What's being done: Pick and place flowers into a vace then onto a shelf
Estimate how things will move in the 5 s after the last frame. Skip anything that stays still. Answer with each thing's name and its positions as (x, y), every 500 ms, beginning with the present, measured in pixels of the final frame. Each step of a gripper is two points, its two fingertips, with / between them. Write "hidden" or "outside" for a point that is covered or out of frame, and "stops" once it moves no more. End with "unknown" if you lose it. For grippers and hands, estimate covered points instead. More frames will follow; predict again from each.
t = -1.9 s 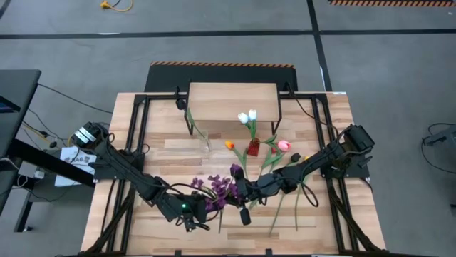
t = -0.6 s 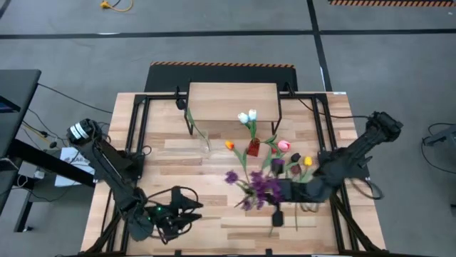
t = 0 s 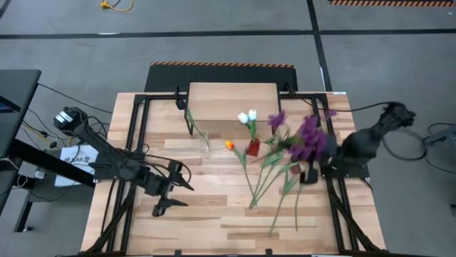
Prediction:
purple flower bunch: (299, 143) (299, 132) (300, 129) (297, 109) (284, 86) (273, 94) (272, 99) (272, 103) (271, 108) (268, 108) (266, 110)
robot's right gripper: (279, 143)/(279, 143) (282, 132)/(282, 132) (285, 135)/(285, 135) (284, 114)/(284, 114) (275, 98)/(275, 98) (266, 105)/(266, 105) (264, 113)/(264, 113) (265, 115)/(265, 115) (263, 118)/(263, 118) (261, 117)/(261, 117) (259, 119)/(258, 119)

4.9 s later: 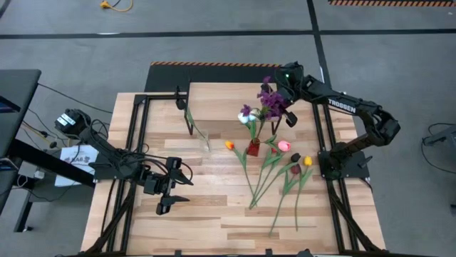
purple flower bunch: (266, 109) (265, 111) (264, 111) (264, 114) (265, 118) (265, 123) stops
robot's right gripper: (259, 118)/(259, 118) (259, 119)/(258, 119) (260, 120)/(258, 118) (260, 121)/(255, 115) (266, 126)/(260, 116) (265, 131)/(262, 121) (272, 133)/(270, 123) (278, 127)/(276, 117) (289, 122)/(291, 114) (305, 130)/(308, 122) (303, 133)/(309, 128)

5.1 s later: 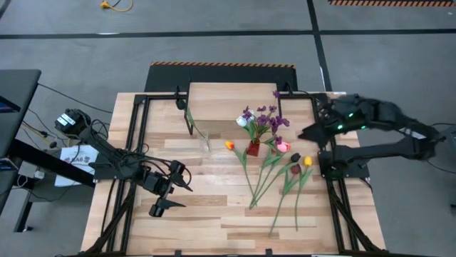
yellow tulip: (302, 185) (302, 185) (302, 185) (302, 185) (302, 185) (302, 185) (292, 183) (291, 185) (288, 196) (262, 207) (237, 212)
maroon tulip: (286, 193) (286, 193) (286, 193) (286, 193) (286, 193) (286, 193) (279, 196) (277, 197) stops
black tulip: (279, 176) (279, 176) (279, 176) (279, 176) (279, 176) (279, 176) (267, 178) (263, 180) stops
robot's right gripper: (297, 137)/(301, 132) (298, 165)/(303, 159) (305, 172)/(315, 167) (300, 192)/(310, 187) (295, 197)/(306, 192) (295, 197)/(304, 194) (297, 198)/(297, 197) (302, 200)/(302, 200) (304, 209)/(304, 209) (283, 215)/(283, 215) (252, 225)/(252, 225)

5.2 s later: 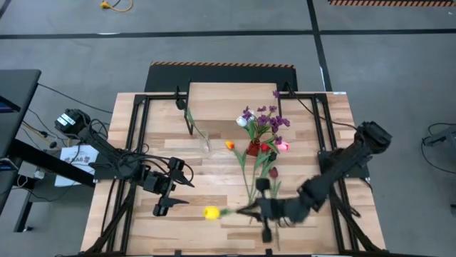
yellow tulip: (228, 212) (200, 185) (196, 180) (193, 174) (190, 170) (190, 167) (191, 165) (190, 160) (188, 155) (182, 132) (186, 123)
robot's left gripper: (193, 188)/(189, 203) (198, 174)/(195, 188) (202, 176)/(198, 190) (201, 174)/(198, 188) (203, 165)/(201, 179) (202, 168)/(202, 173) (202, 171)/(202, 171) (203, 170)/(203, 170) (199, 159)/(199, 159) (188, 135)/(188, 135) (190, 126)/(190, 126)
robot's right gripper: (236, 210)/(236, 210) (212, 191)/(212, 191) (206, 190)/(206, 190) (203, 178)/(203, 178) (203, 178)/(203, 178) (203, 178)/(203, 178) (203, 178)/(203, 178) (205, 187)/(205, 174) (211, 202)/(210, 184) stops

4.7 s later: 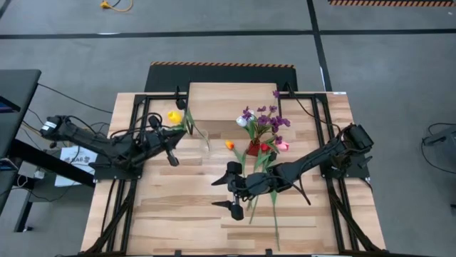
yellow tulip: (183, 126) (189, 122) (208, 125) (218, 128) stops
robot's left gripper: (187, 130)/(187, 130) (191, 124)/(192, 124) (191, 123)/(194, 128) (193, 134)/(196, 143) (196, 153)/(196, 164) stops
robot's right gripper: (212, 203)/(212, 185) (212, 203)/(212, 185) (212, 203)/(212, 185) (214, 207)/(214, 189) (225, 206)/(226, 190) (235, 197)/(243, 184) (254, 195)/(266, 188) (267, 195)/(281, 190) (265, 201)/(277, 195) (274, 201)/(274, 200) (285, 205)/(286, 205)

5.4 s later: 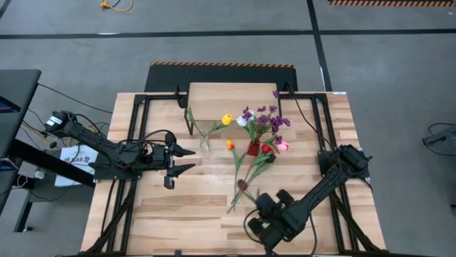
maroon tulip: (260, 205) (217, 197) (195, 190) (189, 177) (190, 169) (189, 168) (189, 169) (188, 165) (186, 152) (184, 139) (184, 126)
robot's left gripper: (196, 153)/(196, 164) (196, 158)/(195, 168) (196, 163)/(194, 174) (196, 166)/(193, 177) (196, 168)/(194, 179) (195, 166)/(192, 177) (197, 163)/(195, 175) (201, 164)/(200, 165) (204, 164)/(204, 164) (197, 154)/(198, 154) (190, 120)/(190, 120)
robot's right gripper: (260, 206)/(260, 206) (219, 198)/(219, 197) (196, 189)/(196, 188) (193, 175)/(193, 175) (197, 171)/(197, 171) (197, 171)/(197, 171) (197, 172)/(197, 172) (198, 171)/(198, 170) (204, 178)/(205, 170) (214, 200)/(215, 188) (215, 198)/(217, 189)

